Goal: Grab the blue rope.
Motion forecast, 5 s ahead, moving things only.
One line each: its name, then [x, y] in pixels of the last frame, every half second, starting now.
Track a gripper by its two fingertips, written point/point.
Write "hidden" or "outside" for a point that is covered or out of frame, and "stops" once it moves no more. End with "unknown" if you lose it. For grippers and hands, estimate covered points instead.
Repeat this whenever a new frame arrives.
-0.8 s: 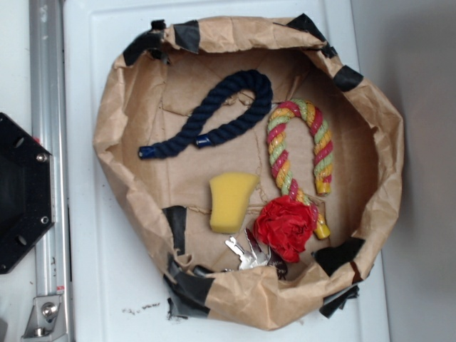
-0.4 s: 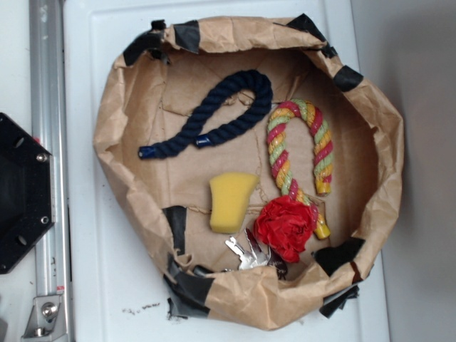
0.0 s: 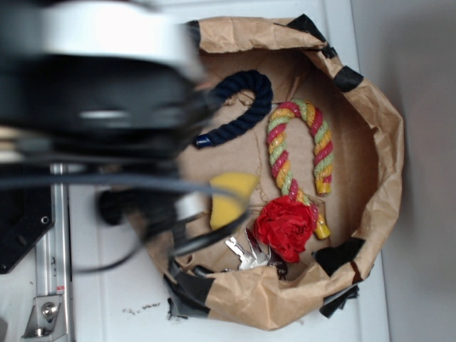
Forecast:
yellow and green sponge: [232, 202] [229, 200] [214, 190] [203, 182] stops
black robot gripper: [175, 100]/[175, 151] [240, 107]/[243, 156] [235, 89]/[251, 133] [235, 76]/[259, 113] [246, 85]/[256, 103] [248, 86]/[257, 105] [251, 83]/[257, 116] [254, 79]/[258, 126] [236, 80]/[241, 128] [223, 80]/[231, 126] [242, 76]/[253, 116]

